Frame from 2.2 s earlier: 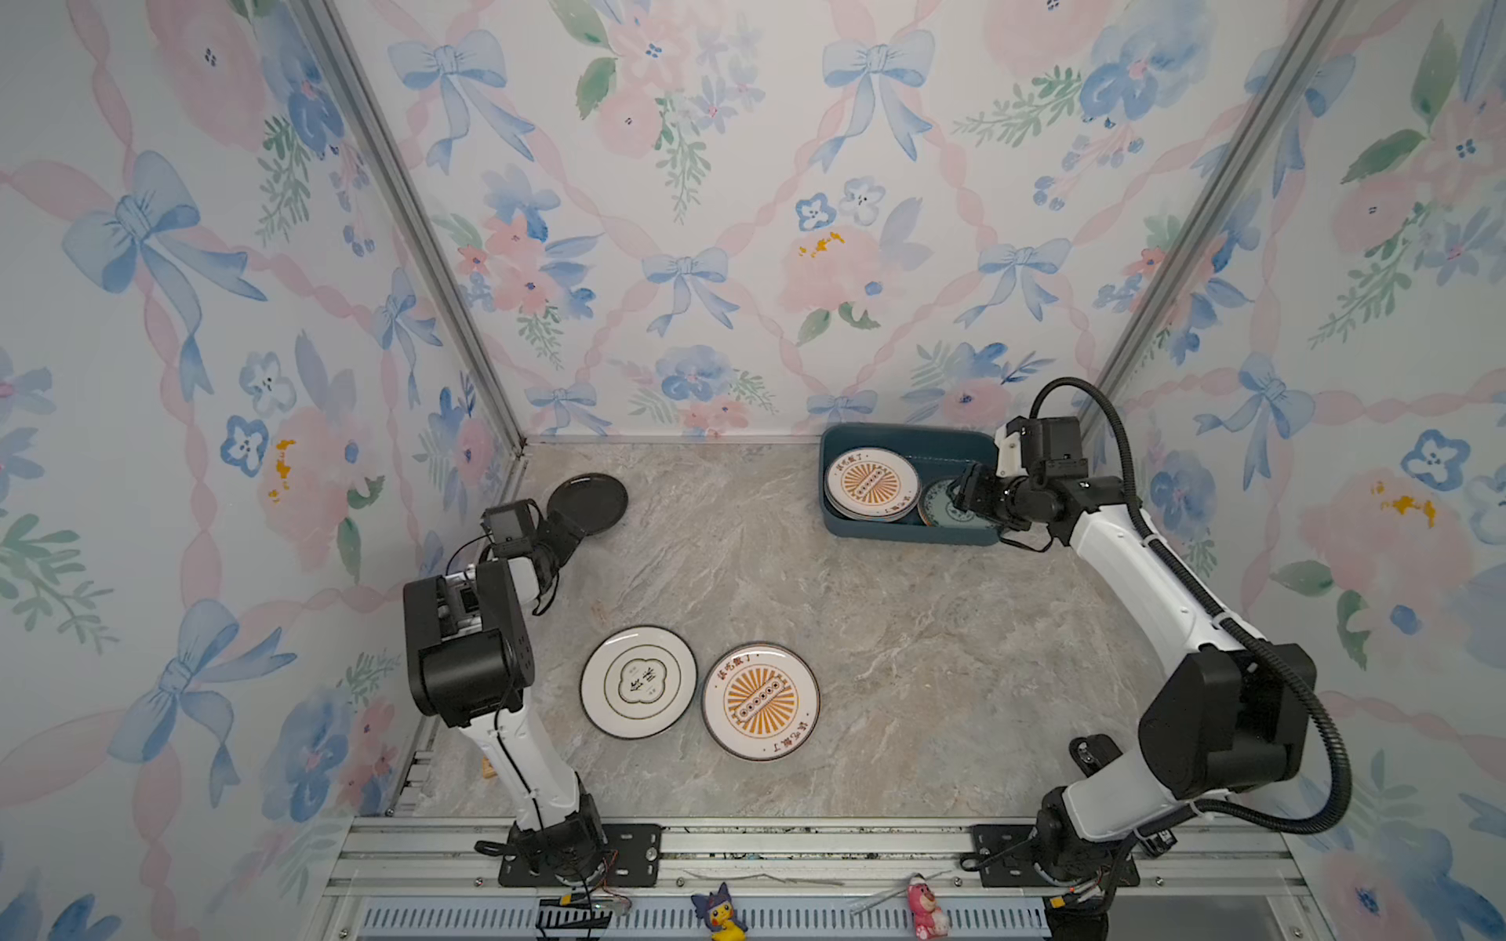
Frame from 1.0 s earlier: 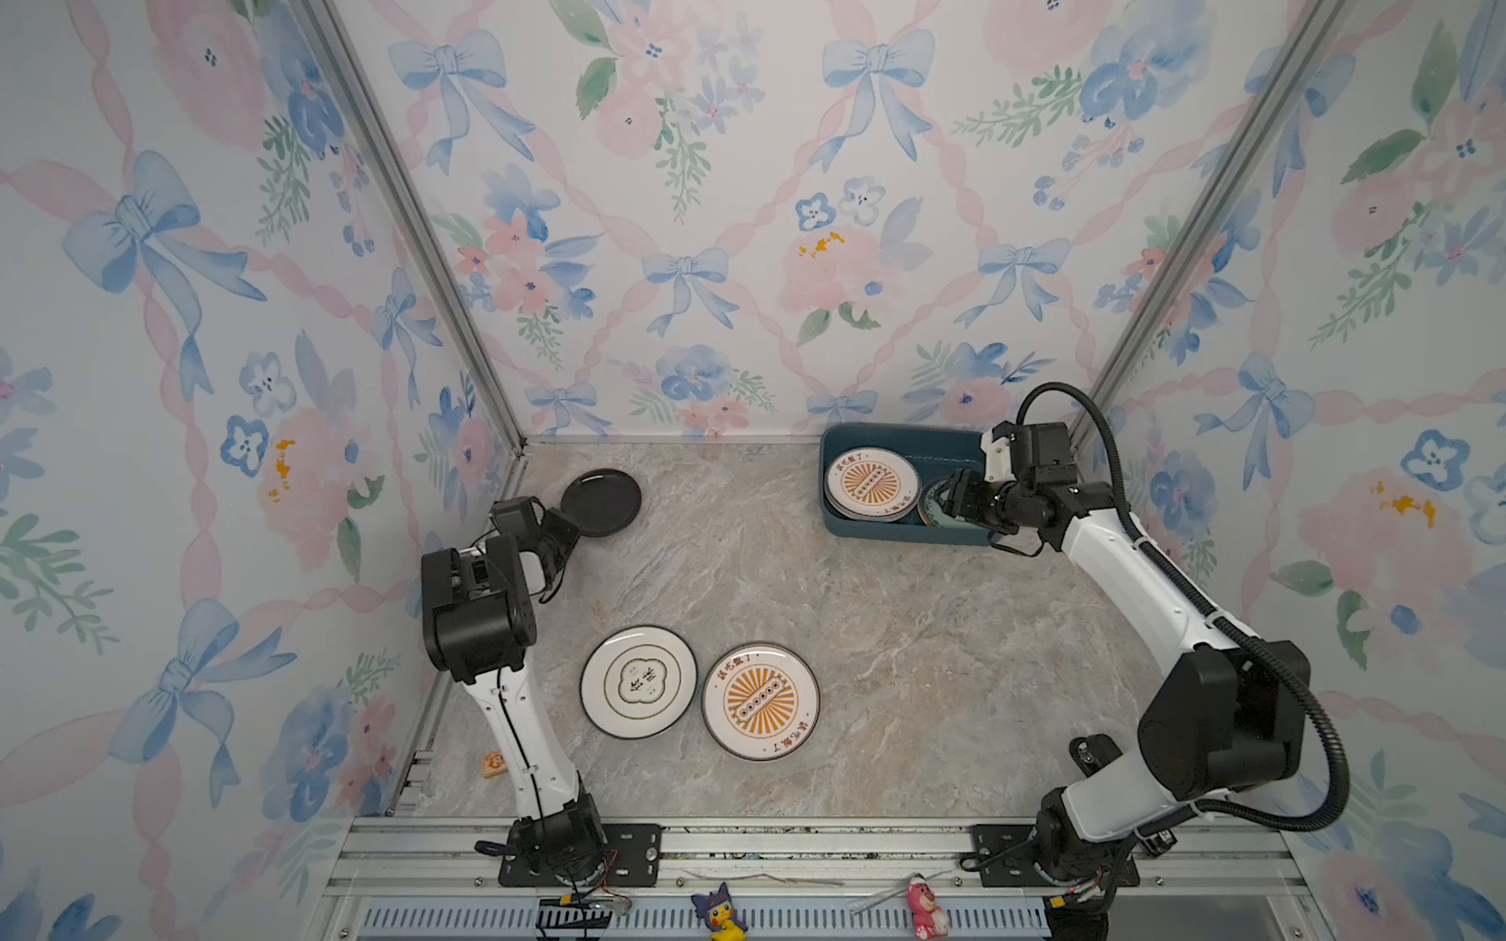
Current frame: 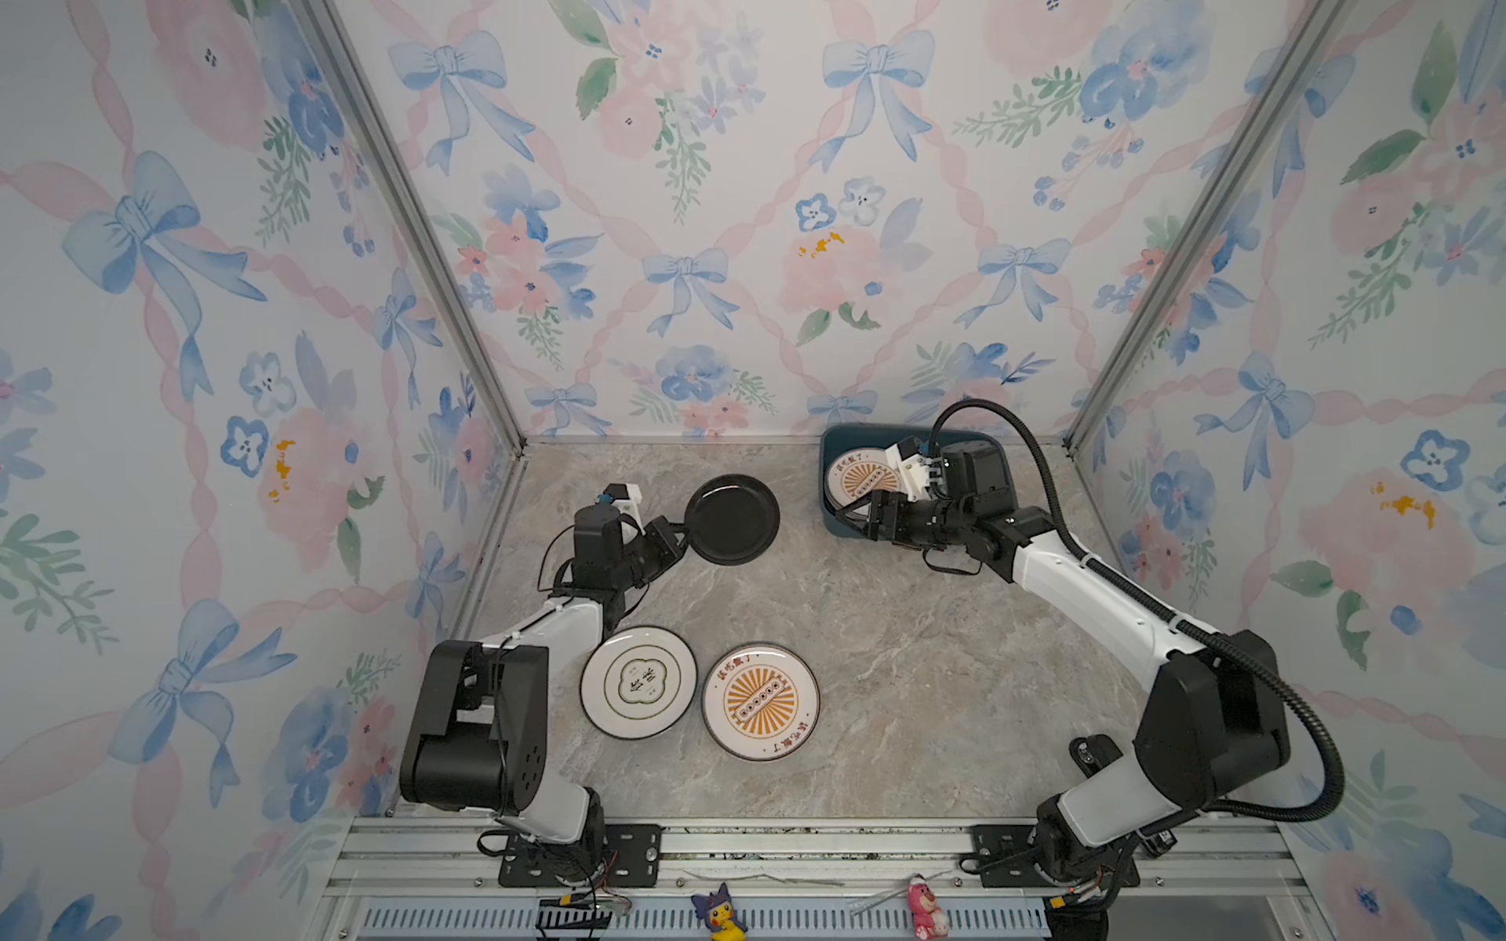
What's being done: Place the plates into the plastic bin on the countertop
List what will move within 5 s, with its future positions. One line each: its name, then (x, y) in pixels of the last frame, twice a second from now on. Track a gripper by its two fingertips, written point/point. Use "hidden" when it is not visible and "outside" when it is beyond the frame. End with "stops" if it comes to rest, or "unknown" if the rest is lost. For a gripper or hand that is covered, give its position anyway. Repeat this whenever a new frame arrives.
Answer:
black plate: (732, 520) (763, 546) (780, 551) (788, 555) (830, 544) (908, 498) (963, 474) (959, 489) (958, 497) stops
robot's left gripper: (691, 530)/(693, 528) (727, 552)/(729, 551) (748, 556)/(750, 555) (747, 554)/(751, 552) (736, 558)/(762, 545) (728, 550)/(763, 538) (714, 558)/(749, 544) (707, 560)/(742, 545) stops
robot's right gripper: (837, 516)/(865, 523) (811, 522)/(836, 530) (801, 536)/(813, 541) (807, 539)/(807, 539) (835, 535)/(836, 535) (946, 479)/(947, 479) (990, 467)/(991, 468) (987, 482)/(988, 483) (982, 484)/(994, 490) (977, 497)/(999, 510) (981, 502)/(1007, 516)

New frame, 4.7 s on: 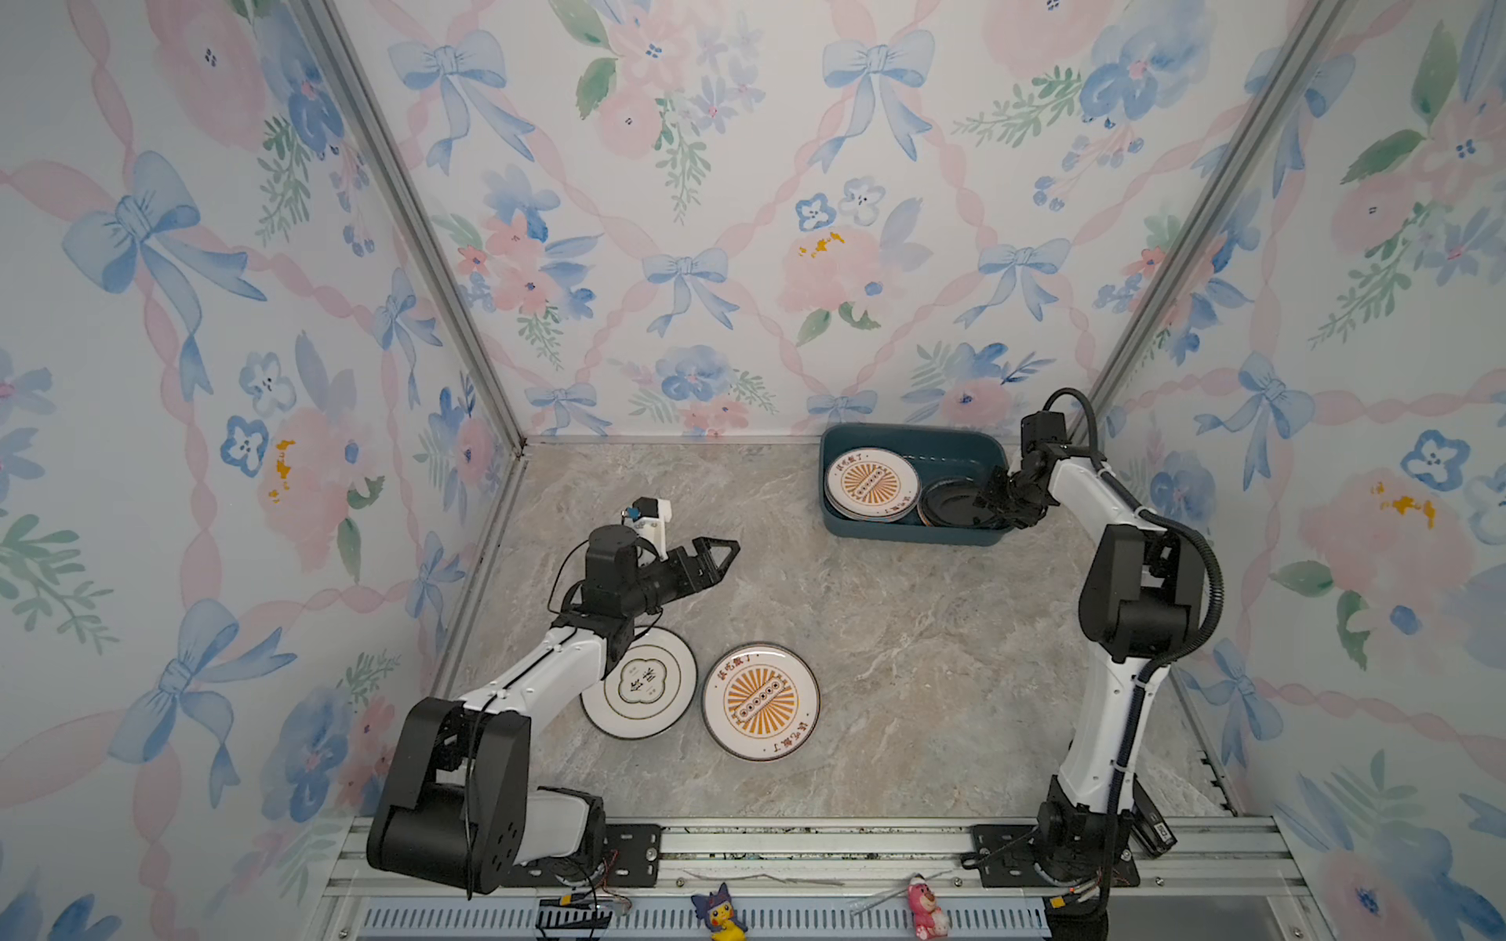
orange sunburst plate: (760, 701) (760, 701) (760, 701) (760, 701) (760, 701) (758, 703) (777, 677) (803, 641) (825, 607) (817, 594) (819, 589)
robot's left gripper: (703, 561)/(738, 546) (700, 561)/(735, 546) (696, 564)/(732, 550) (682, 568)/(719, 554) (679, 571)/(718, 556) (678, 571)/(717, 556) (686, 584)/(723, 570) (727, 600)/(761, 593) (758, 618)/(780, 614) (779, 611)/(782, 610) (779, 604)/(781, 604)
robot's right gripper: (977, 503)/(1000, 515) (987, 501)/(1013, 514) (998, 504)/(1027, 518) (850, 624)/(875, 626) (812, 670)/(834, 673) (798, 686)/(805, 687) (812, 676)/(812, 676) (869, 618)/(869, 618) (873, 595)/(873, 595) (867, 587)/(867, 587) (852, 576)/(862, 583)

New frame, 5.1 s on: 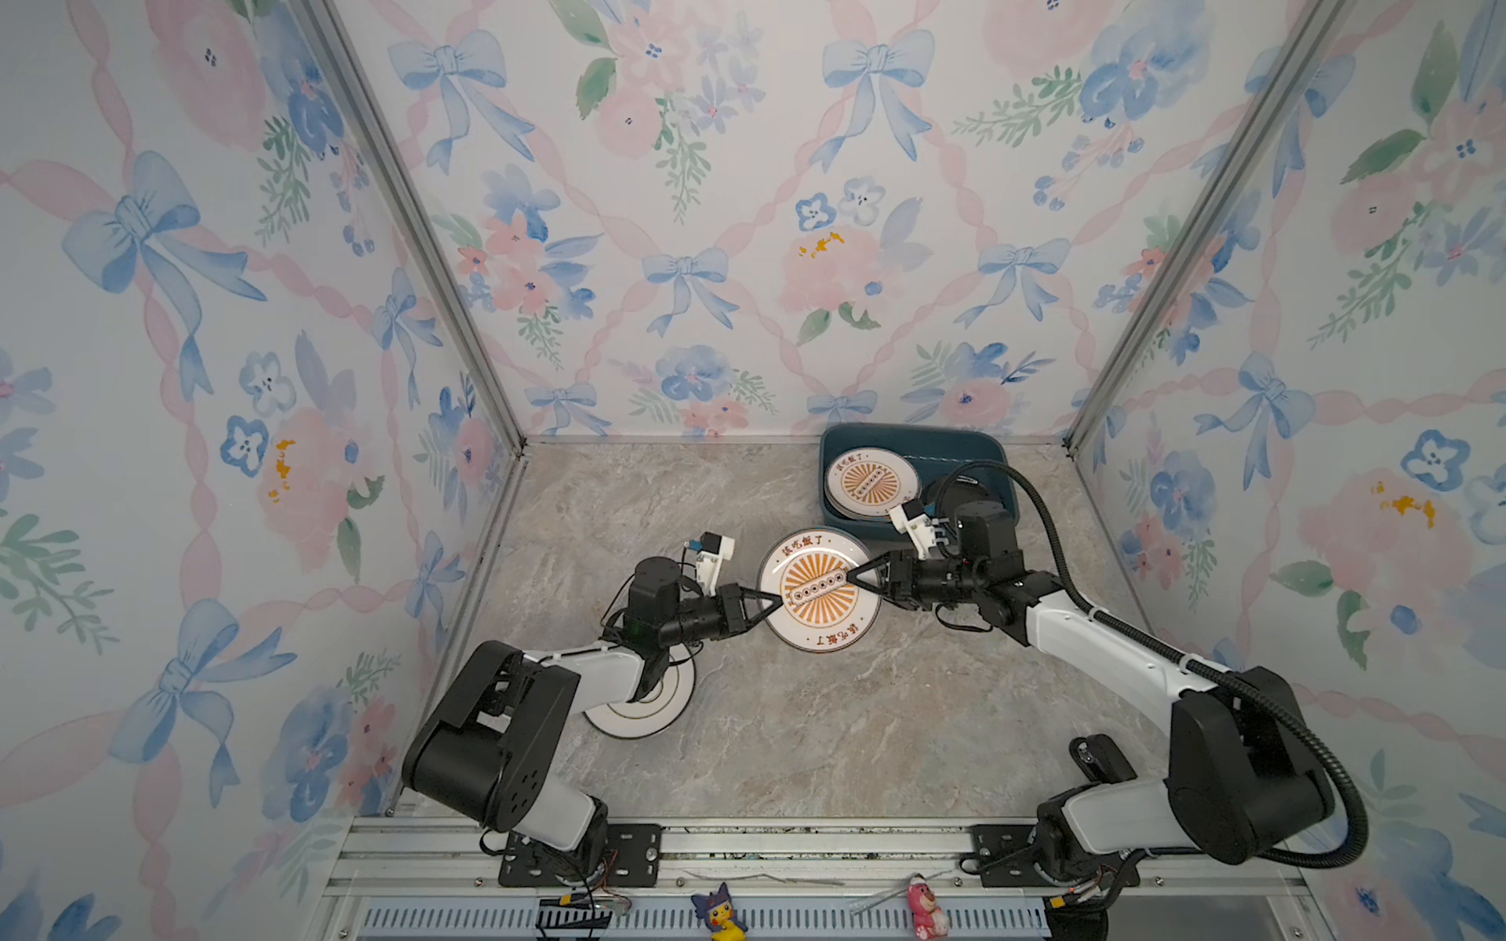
orange sunburst plate: (819, 588) (822, 585) (848, 548) (871, 516) (882, 501) (894, 487) (894, 489) (894, 489) (894, 487) (887, 487) (880, 486)
robot's left gripper: (780, 604)/(782, 603) (782, 602)/(784, 601) (777, 604)/(796, 599) (761, 597)/(793, 597) (752, 601)/(788, 601) stops
robot's right gripper: (846, 577)/(856, 583) (846, 581)/(847, 581) (876, 544)/(876, 545) (919, 494)/(919, 494) (921, 487)/(921, 488) (917, 490)/(917, 491) (916, 491)/(917, 491) (915, 492)/(915, 492) (914, 489)/(915, 491) (907, 497)/(916, 506) (892, 490)/(912, 504)

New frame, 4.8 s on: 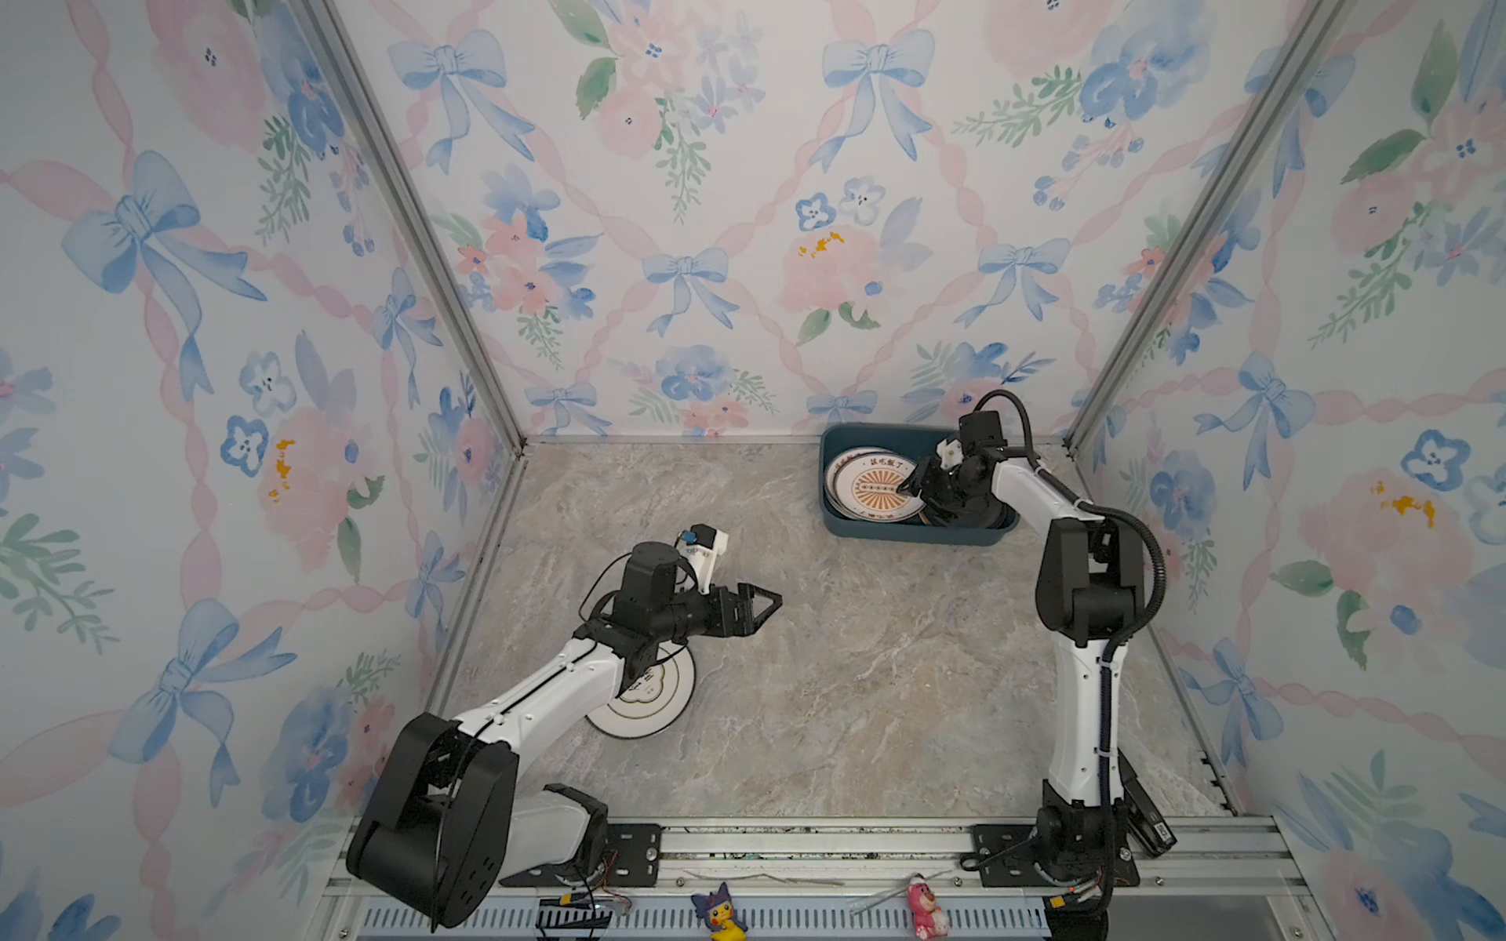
white plate with dark rim: (638, 682) (638, 682) (638, 682) (638, 682) (638, 682) (638, 682) (638, 682) (638, 682) (638, 681) (642, 676) (685, 649)
robot's left gripper: (741, 600)/(780, 600) (737, 599)/(777, 600) (733, 596)/(774, 597) (732, 595)/(773, 596) (707, 584)/(751, 580) (639, 549)/(684, 534) (638, 551)/(684, 537) (637, 558)/(682, 544) stops
robot's right gripper: (897, 490)/(914, 504) (890, 490)/(915, 501) (905, 498)/(938, 500) (911, 489)/(946, 491) (903, 494)/(938, 499) (770, 599)/(800, 603) (710, 644)/(737, 651) (680, 657)/(696, 664) (682, 667)/(687, 670) (686, 667)/(686, 667) (730, 640)/(730, 640)

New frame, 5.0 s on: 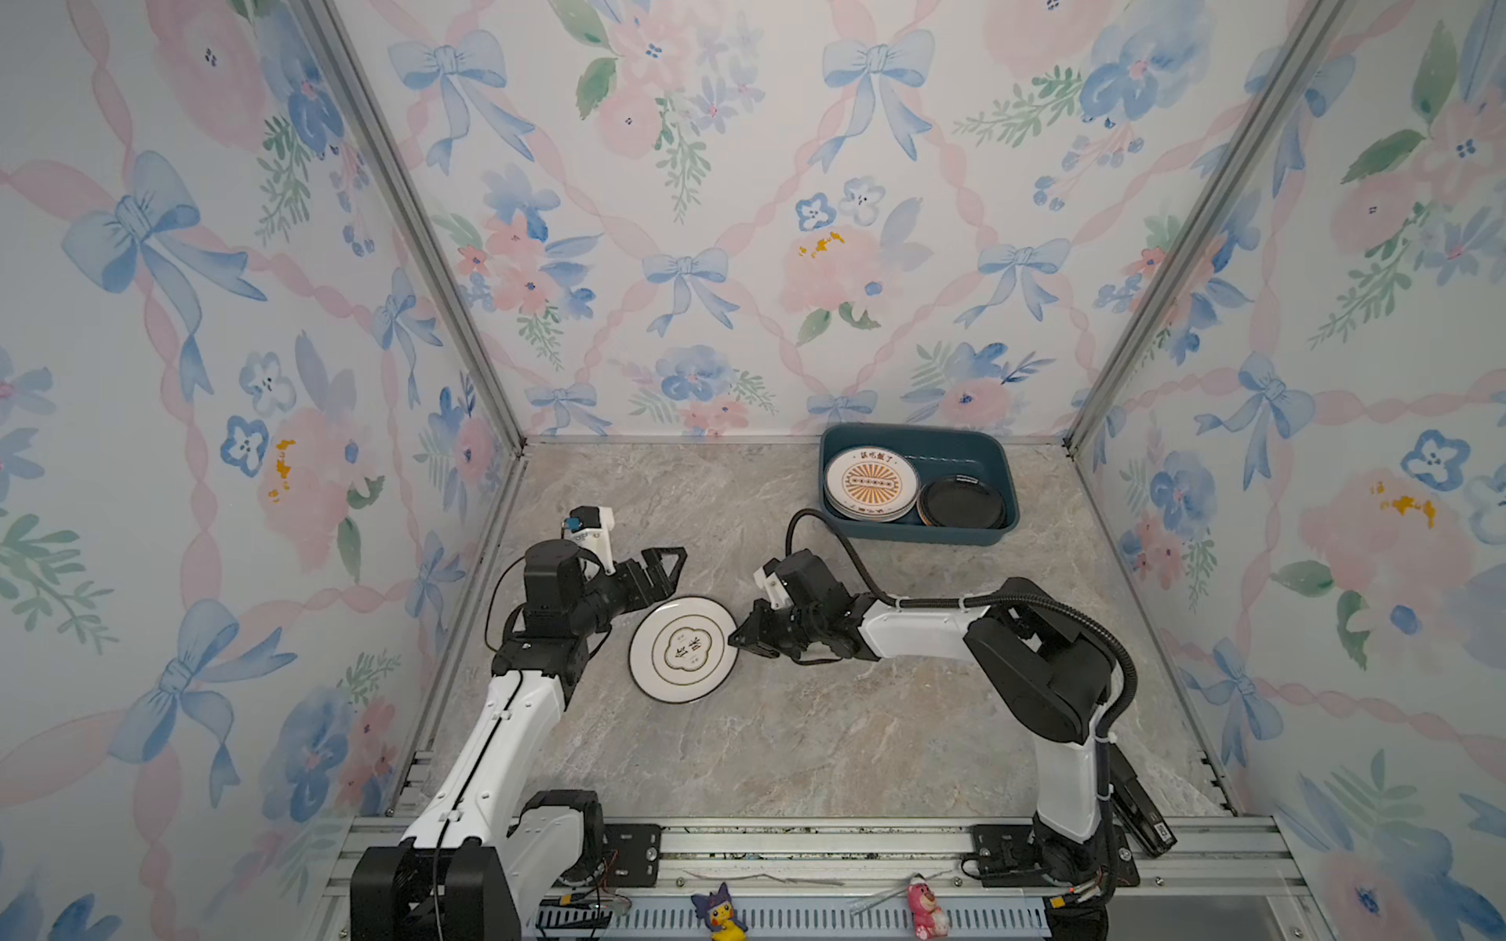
white plate with dark rim: (685, 649) (722, 614) (753, 583) (753, 583) (752, 579) (751, 574) (752, 566) (780, 549) (824, 527) (885, 477) (890, 475)
robot's left gripper: (641, 566)/(684, 552) (674, 580)/(713, 571) (689, 587)/(726, 580) (708, 585)/(731, 582) (717, 582)/(728, 581) (724, 579)/(729, 578) (726, 567)/(729, 567) (726, 574)/(741, 572) stops
robot's right gripper: (730, 640)/(730, 640) (769, 610)/(769, 611) (803, 580)/(803, 580) (804, 582)/(804, 582) (799, 577)/(799, 577) (791, 569)/(800, 576) (774, 558)/(774, 560) (778, 564)/(779, 565) (836, 531)/(836, 532) (921, 465)/(921, 466) (912, 471)/(913, 472)

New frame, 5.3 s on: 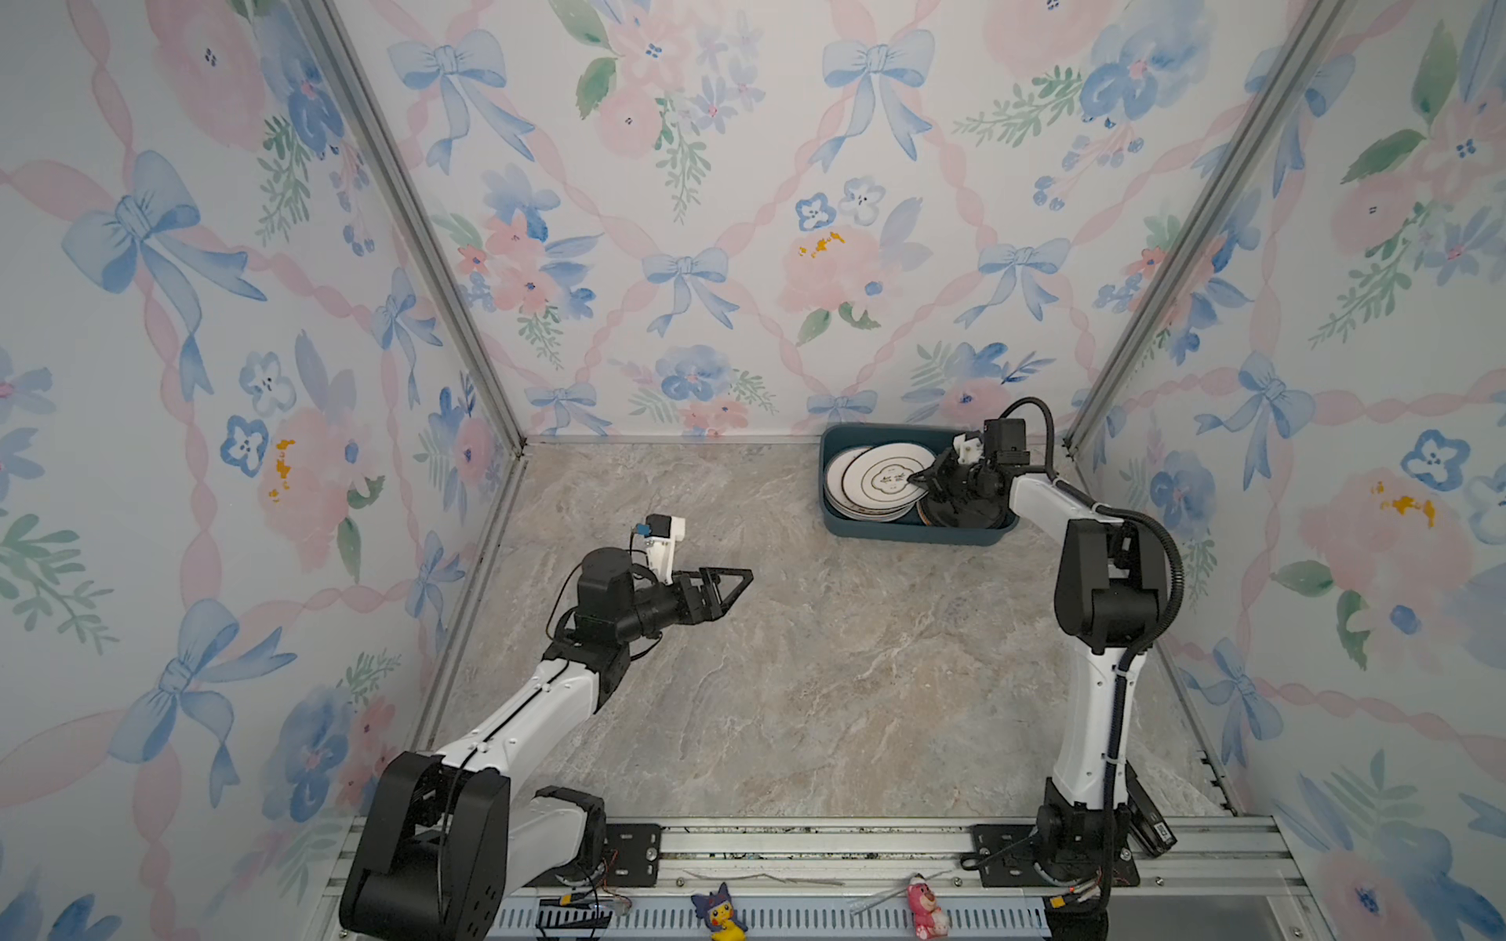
robot's left gripper: (719, 578)/(751, 576) (720, 582)/(751, 578) (720, 583)/(751, 579) (720, 584)/(751, 579) (720, 584)/(751, 580) (720, 584)/(751, 580) (720, 583)/(751, 579) (710, 583)/(746, 579) (625, 566)/(682, 561) (581, 598)/(646, 593) (573, 597)/(636, 591)
robot's right gripper: (911, 478)/(911, 479) (906, 475)/(907, 476) (902, 477)/(905, 483) (899, 471)/(907, 486) (902, 472)/(915, 489) (908, 476)/(926, 490) (910, 481)/(928, 491) (915, 443)/(963, 453) (991, 520)/(1055, 532) (991, 573)/(1049, 584) (1005, 564)/(1062, 579)

